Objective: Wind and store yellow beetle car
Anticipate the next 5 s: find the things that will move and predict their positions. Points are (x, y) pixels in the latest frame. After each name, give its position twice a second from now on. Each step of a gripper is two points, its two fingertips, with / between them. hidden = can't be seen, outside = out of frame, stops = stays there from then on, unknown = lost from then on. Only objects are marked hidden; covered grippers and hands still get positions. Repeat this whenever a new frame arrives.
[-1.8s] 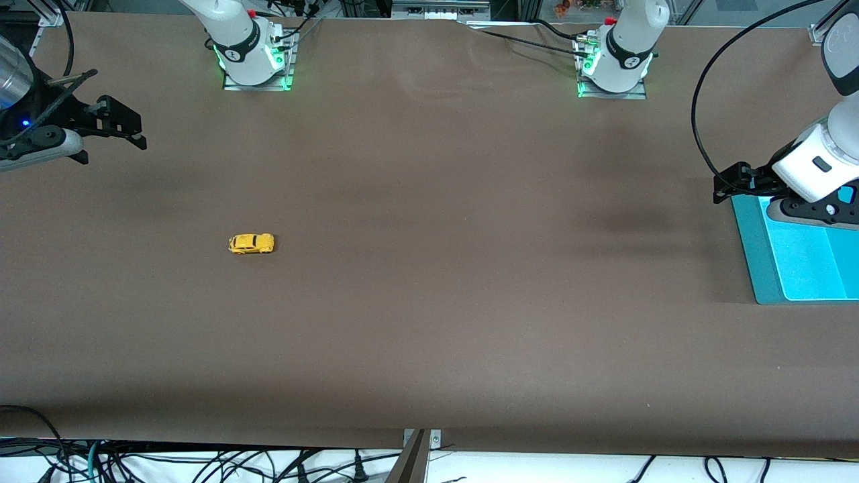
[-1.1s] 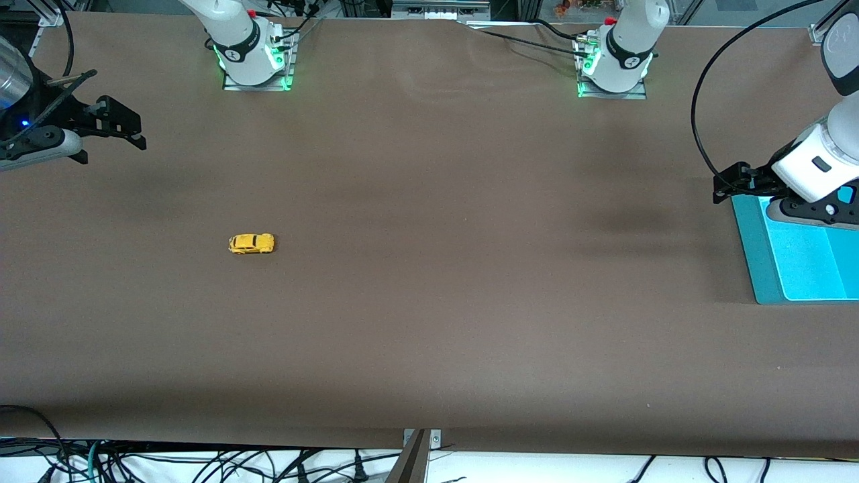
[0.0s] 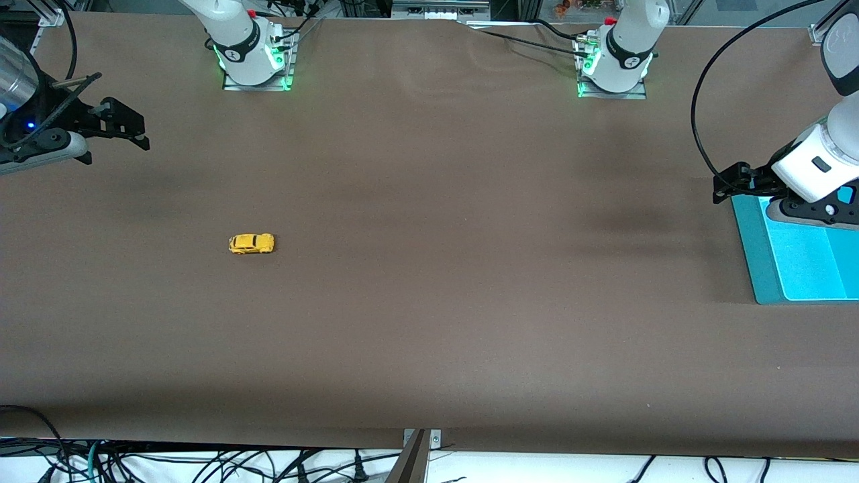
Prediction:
robot's right gripper: (92, 159)/(145, 145) (93, 159)/(145, 145) (95, 159)/(147, 146) (122, 173)/(170, 159) (187, 213)/(222, 187) (227, 234)/(244, 200) (244, 250)/(253, 217) (244, 255)/(251, 224) (249, 249)/(252, 234) stops

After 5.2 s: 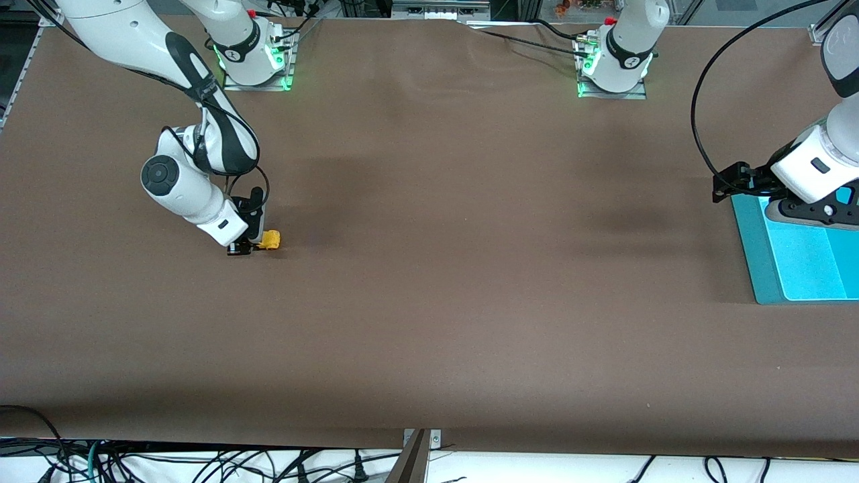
yellow beetle toy car: (258, 241) (245, 241) (225, 243) (204, 243) (190, 243) (187, 242) (215, 237) (307, 224) (431, 207) (502, 196) (555, 188)
robot's right gripper: (254, 249)/(256, 233) (241, 250)/(242, 234) (222, 251)/(223, 236) (201, 252)/(202, 236) (185, 251)/(186, 236) (182, 251)/(183, 236) (175, 266)/(177, 233) (162, 275)/(165, 239) (145, 278)/(153, 240) (126, 279)/(139, 239) (102, 268)/(128, 225)

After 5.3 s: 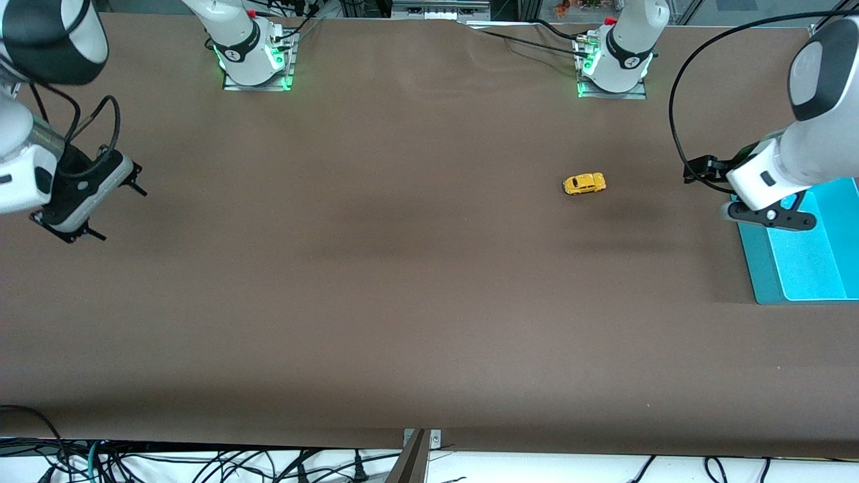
yellow beetle toy car: (585, 184) (585, 184) (585, 184) (585, 184) (585, 184) (585, 184) (585, 184) (585, 186) (605, 192) (664, 203) (733, 219)
robot's left gripper: (690, 178)/(737, 186) (664, 169)/(701, 188) (628, 175)/(653, 205) (612, 177)/(627, 210) (596, 173)/(607, 205) (587, 169)/(596, 201) (580, 171)/(589, 201) (581, 178)/(586, 198) (593, 184)/(598, 200) (661, 198)/(667, 216) (736, 212)/(740, 232)
robot's right gripper: (103, 238)/(139, 197) (74, 200)/(127, 174) (82, 157)/(136, 151) (83, 153)/(137, 148) (82, 153)/(136, 149) (77, 154)/(130, 151) (66, 152)/(120, 151) stops

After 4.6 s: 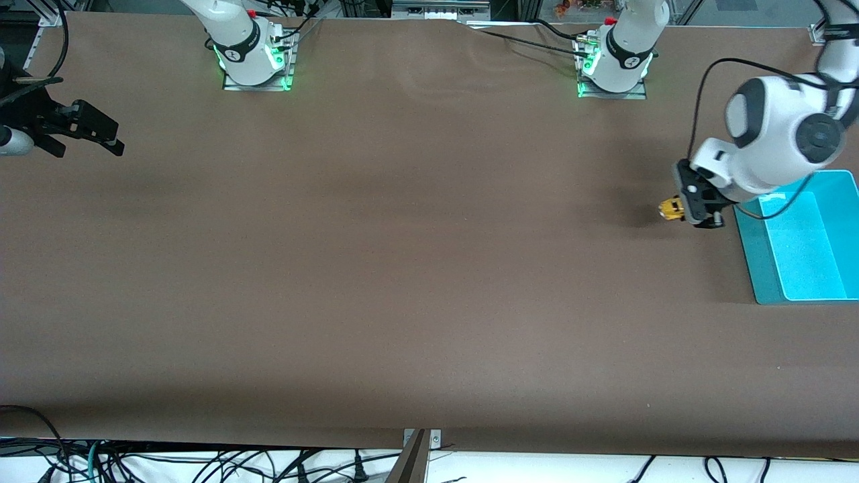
yellow beetle toy car: (682, 207) (755, 217) (817, 218) (807, 239) (801, 242) stops
robot's left gripper: (678, 199)/(684, 218) (754, 214)/(759, 235) (822, 208)/(828, 228) (804, 237)/(809, 255) (797, 232)/(802, 250) (817, 219)/(827, 254) (847, 199)/outside (807, 208)/(841, 241) (736, 199)/(785, 218) (732, 199)/(787, 205) (728, 192)/(782, 193)

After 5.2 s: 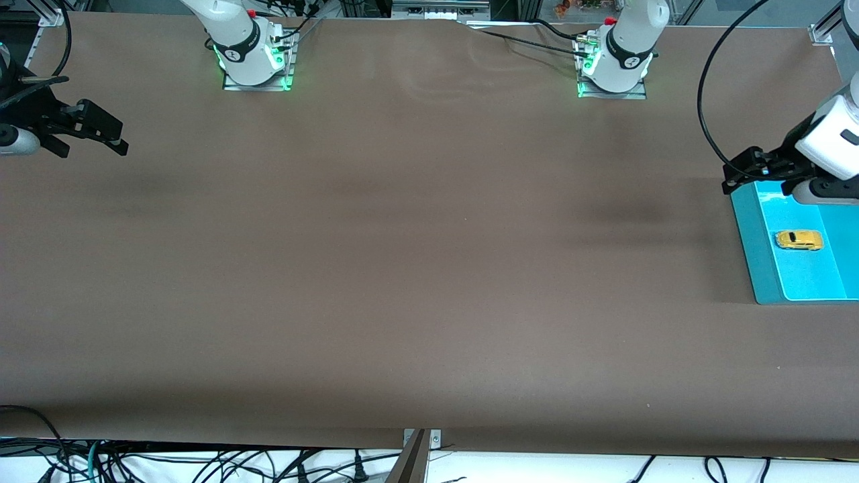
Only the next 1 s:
robot's left gripper: (726, 188)/(780, 190) (712, 180)/(765, 183) (704, 167)/(756, 169)

